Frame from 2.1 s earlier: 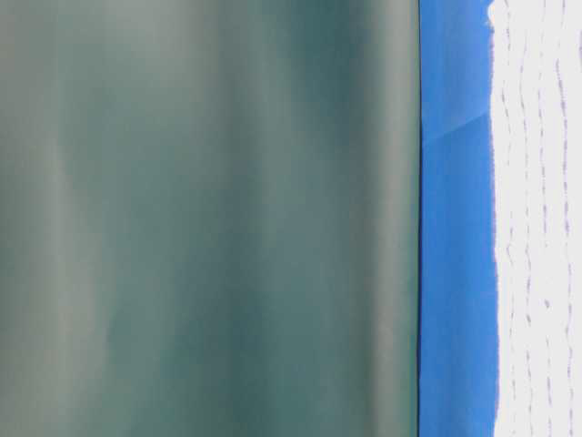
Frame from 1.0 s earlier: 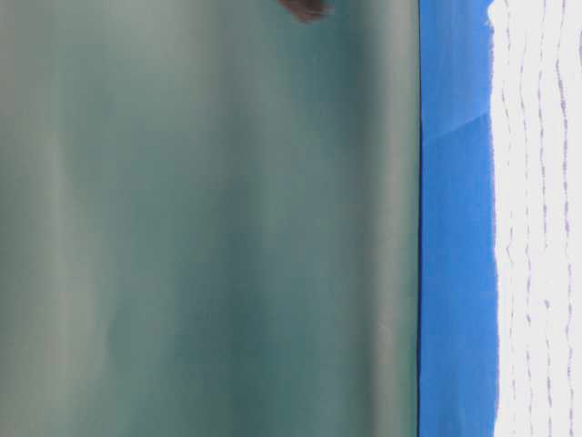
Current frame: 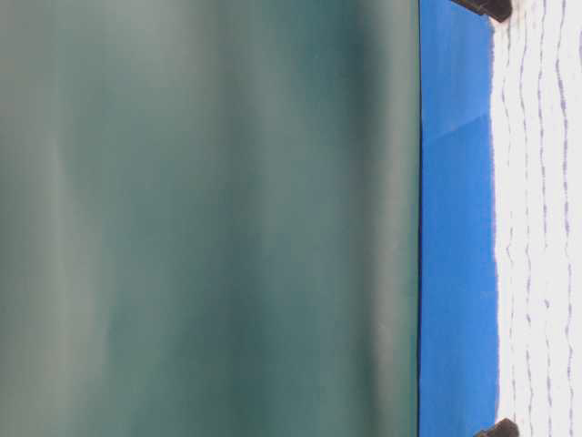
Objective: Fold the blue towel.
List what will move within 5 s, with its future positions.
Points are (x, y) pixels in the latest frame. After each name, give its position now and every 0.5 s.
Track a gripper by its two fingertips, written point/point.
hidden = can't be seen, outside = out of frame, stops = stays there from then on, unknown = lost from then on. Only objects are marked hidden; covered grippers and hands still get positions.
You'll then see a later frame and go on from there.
white towel with blue stripes: (540, 217) (530, 218) (521, 220) (511, 221) (504, 219) (531, 251) (567, 292) (579, 218) stops
left gripper: (517, 428)/(509, 421) (489, 428)/(481, 421) (461, 427)/(453, 421) (438, 427)/(430, 421) outside outside outside outside outside (501, 435)/(497, 432) outside
right gripper: (511, 13)/(503, 21) (488, 8)/(480, 15) (464, 4)/(456, 9) (446, 0)/(437, 5) outside outside outside outside outside outside outside

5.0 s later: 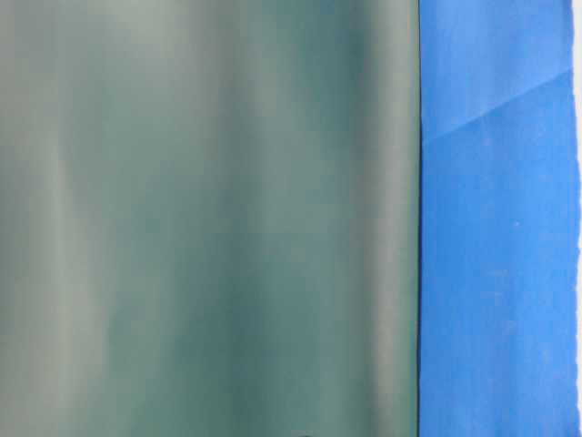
white towel with blue stripes: (579, 218) (577, 214) (548, 215) (521, 205) (483, 138) (466, 73) (484, 70) (503, 98) (518, 131) (506, 171) (513, 216)
left gripper: outside outside outside (457, 352)/(449, 342) (432, 153)/(418, 143) (406, 22)/(392, 20) (439, 0)/(426, 0) (489, 41)/(474, 37) (537, 95)/(522, 86) (580, 172)/(569, 163) (580, 367)/(580, 357)
right gripper: outside outside outside (417, 31)/(407, 40) (345, 90)/(337, 97) (320, 106)/(312, 113) (338, 112)/(330, 118) (363, 137)/(356, 143) (389, 168)/(382, 174) (401, 209)/(393, 215) (410, 244)/(402, 252)

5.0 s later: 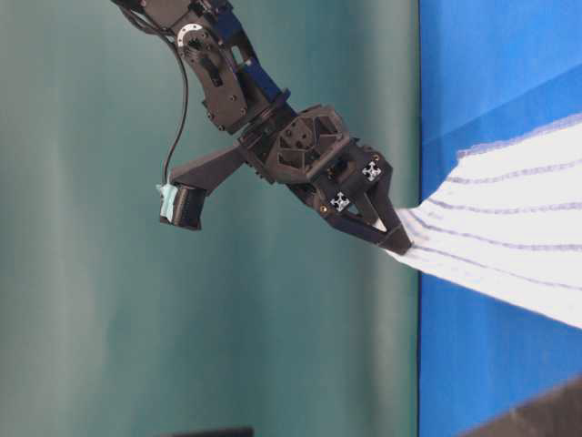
white towel with blue stripes: (514, 218) (519, 220) (525, 222) (526, 222) (526, 222) (526, 222) (524, 223) (514, 224) (506, 225) (509, 219) (532, 209)
left gripper: (580, 378)/(580, 369) (468, 368)/(462, 359) (353, 358)/(342, 349) (353, 323)/(342, 316) (397, 291)/(387, 286) (464, 272)/(456, 267) (485, 262)/(478, 257) (465, 265)/(458, 259) (454, 264)/(445, 258) (483, 267)/(470, 258) (537, 279)/(525, 270)
right gripper: (410, 246)/(403, 254) (386, 195)/(377, 203) (362, 145)/(352, 152) (378, 145)/(369, 153) (416, 157)/(408, 164) (471, 167)/(463, 175) (484, 173)/(478, 180) (470, 168)/(463, 175) (458, 161)/(449, 169) (477, 135)/(466, 145) (528, 99)/(518, 111)

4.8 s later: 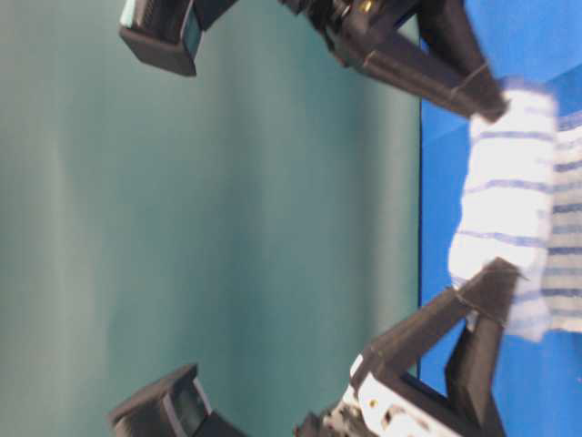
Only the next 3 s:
white towel with blue stripes: (518, 211) (550, 205) (570, 204) stops
left gripper: (519, 271)/(504, 260) (559, 288)/(552, 282) (580, 305)/(580, 298) (580, 332)/(580, 324) (446, 396)/(436, 395) outside outside
right gripper: (507, 109)/(494, 121) (554, 86)/(549, 99) (580, 64)/(580, 77) (580, 68)/(576, 80) (447, 46)/(433, 57) outside outside

